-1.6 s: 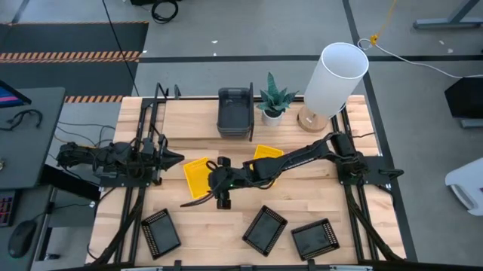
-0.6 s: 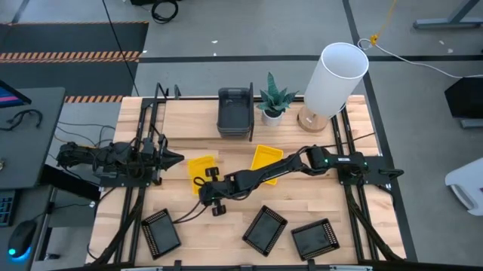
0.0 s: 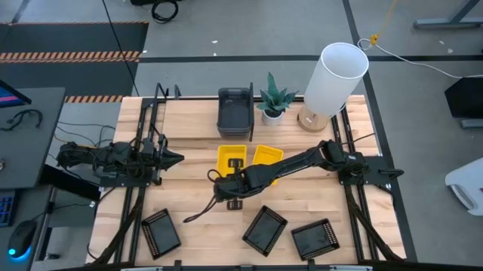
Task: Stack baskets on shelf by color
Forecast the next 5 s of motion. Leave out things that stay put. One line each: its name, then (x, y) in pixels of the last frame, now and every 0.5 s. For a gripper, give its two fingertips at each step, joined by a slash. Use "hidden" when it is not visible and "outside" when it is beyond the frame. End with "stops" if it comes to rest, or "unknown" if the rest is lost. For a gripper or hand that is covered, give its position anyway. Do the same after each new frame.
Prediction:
yellow basket: (231, 163) (241, 164) (252, 164) (263, 165) (261, 166) (261, 166) (261, 166) (255, 169) (228, 175) (208, 166) (200, 150)
yellow basket: (266, 165) (266, 165) (265, 165) (264, 166) (261, 167) (261, 167) (261, 167) (255, 170) (228, 177) (208, 168) (200, 152)
robot's right gripper: (227, 183)/(227, 182) (247, 177)/(247, 177) (256, 176)/(256, 176) (254, 181)/(254, 179) (252, 185)/(255, 178) (250, 185)/(253, 175) (251, 186)/(254, 179) (246, 187)/(246, 186) (223, 193)/(223, 192) (206, 184)/(206, 183) (194, 170)/(194, 169)

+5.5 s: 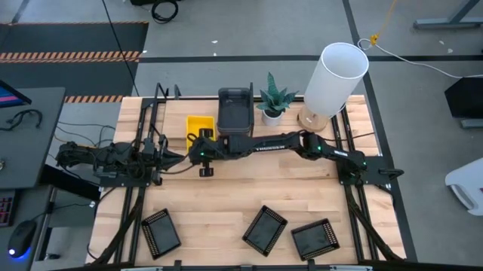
yellow basket: (201, 134) (203, 126) (205, 125) stops
yellow basket: (201, 135) (203, 127) (205, 126) stops
robot's left gripper: (185, 158)/(185, 159) (185, 158)/(185, 159) (185, 158)/(185, 159) (185, 157)/(185, 159) (185, 158)/(185, 159) (185, 158)/(185, 159) (185, 158)/(185, 159) (185, 158)/(185, 159) (185, 158)/(185, 159) (185, 163)/(184, 164) (189, 181)/(189, 182)
robot's right gripper: (195, 153)/(195, 151) (197, 144)/(197, 142) (201, 142)/(201, 137) (199, 142)/(201, 134) (199, 153)/(198, 145) (203, 158)/(201, 152) (207, 145)/(206, 140) (205, 155)/(205, 150) (214, 182)/(214, 176) (232, 197)/(231, 192) (244, 195)/(243, 191)

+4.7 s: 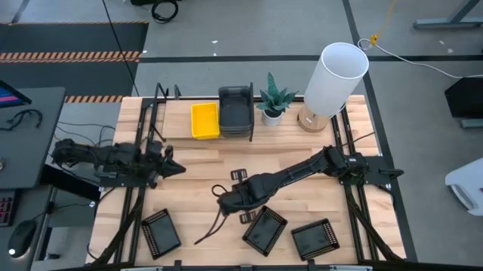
black perforated basket: (161, 233) (161, 233) (161, 233) (161, 233) (161, 233) (165, 232) (186, 228) (206, 223) (235, 221) (256, 233) (258, 233)
robot's left gripper: (186, 170)/(186, 171) (187, 190)/(187, 191) (178, 213)/(178, 214) (165, 218)/(165, 219) (156, 207)/(157, 216) (158, 209)/(160, 219) (160, 211)/(161, 211) (192, 200)/(192, 200) (235, 197)/(235, 197) (265, 210)/(265, 210) (267, 213)/(267, 213)
robot's right gripper: (237, 198)/(236, 193) (247, 195)/(246, 192) (251, 186)/(251, 183) (260, 198)/(260, 196) (264, 202)/(264, 199) (264, 201)/(264, 198) (264, 201)/(264, 198) (277, 202)/(278, 201) (286, 201)/(286, 200) (288, 201)/(288, 200) (290, 205)/(290, 203)

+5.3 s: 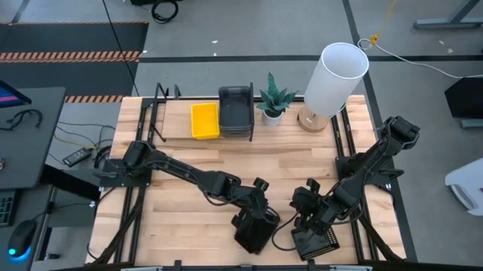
black perforated basket: (257, 231) (249, 235) (248, 238) (248, 239) (248, 239) (250, 223) (251, 201) stops
black perforated basket: (258, 230) (250, 234) (248, 237) (248, 239) (248, 239) (250, 223) (251, 201) stops
robot's left gripper: (263, 210)/(263, 210) (258, 214)/(258, 214) (259, 217)/(258, 219) (262, 212)/(255, 223) (261, 210)/(257, 220) (253, 194)/(250, 202) (252, 182)/(250, 189) (238, 187)/(236, 195) (219, 197)/(218, 204) (212, 195)/(211, 202) (212, 192)/(211, 199)
robot's right gripper: (290, 205)/(290, 204) (288, 205)/(289, 204) (287, 206)/(288, 205) (287, 206)/(288, 205) (287, 207)/(287, 206) (287, 207)/(287, 206) (288, 208)/(288, 207) (282, 216)/(282, 215) (292, 220)/(292, 219) (293, 242)/(289, 235) (299, 240)/(293, 236)

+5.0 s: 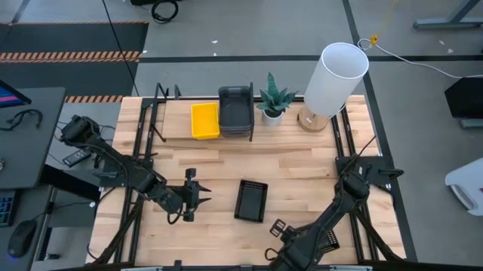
black perforated basket: (315, 239) (315, 239) (315, 239) (313, 239) (312, 239) (312, 239) (292, 224) (272, 210) (254, 199) stops
robot's left gripper: (212, 192)/(211, 199) (211, 192)/(211, 199) (211, 192)/(211, 199) (211, 192)/(211, 199) (211, 192)/(211, 198) (211, 192)/(211, 198) (211, 192)/(211, 199) (204, 203)/(202, 210) (196, 194)/(194, 201) (192, 184)/(190, 190) (192, 182)/(190, 189)
robot's right gripper: (299, 240)/(293, 235) (300, 237)/(295, 233) (306, 233)/(302, 229) (308, 230)/(305, 226) (308, 223)/(307, 218) (306, 227)/(305, 222) (296, 223)/(295, 222) (273, 191)/(273, 190) (245, 193)/(245, 193) (246, 196)/(244, 195) (248, 197)/(243, 195)

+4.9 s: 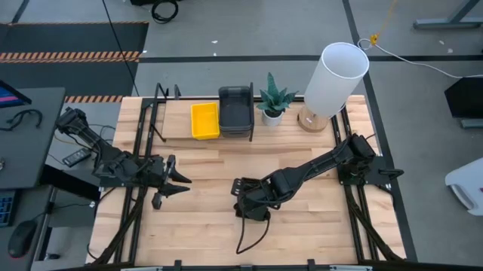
black perforated basket: (253, 199) (252, 199) (252, 199) (252, 199) (252, 199) (252, 199) (248, 196) (239, 187) (206, 172) (189, 160) (179, 148)
black perforated basket: (253, 200) (252, 199) (252, 199) (252, 199) (252, 199) (252, 199) (248, 196) (239, 187) (206, 173) (189, 161) (179, 149)
black perforated basket: (252, 200) (252, 199) (252, 199) (252, 199) (252, 199) (252, 199) (248, 195) (239, 186) (206, 172) (189, 159) (178, 148)
robot's left gripper: (192, 182)/(190, 189) (195, 182)/(194, 188) (209, 189)/(209, 196) (223, 202)/(221, 216) (244, 206)/(244, 220) (255, 211)/(254, 224) (247, 213)/(246, 218) (241, 207)/(241, 208) (209, 192)/(209, 193) (180, 176)/(180, 176) (179, 166)/(179, 166)
robot's right gripper: (249, 197)/(245, 196) (250, 193)/(246, 188) (268, 181)/(268, 175) (266, 178)/(267, 171) (266, 175)/(267, 168) (275, 178)/(276, 172) stops

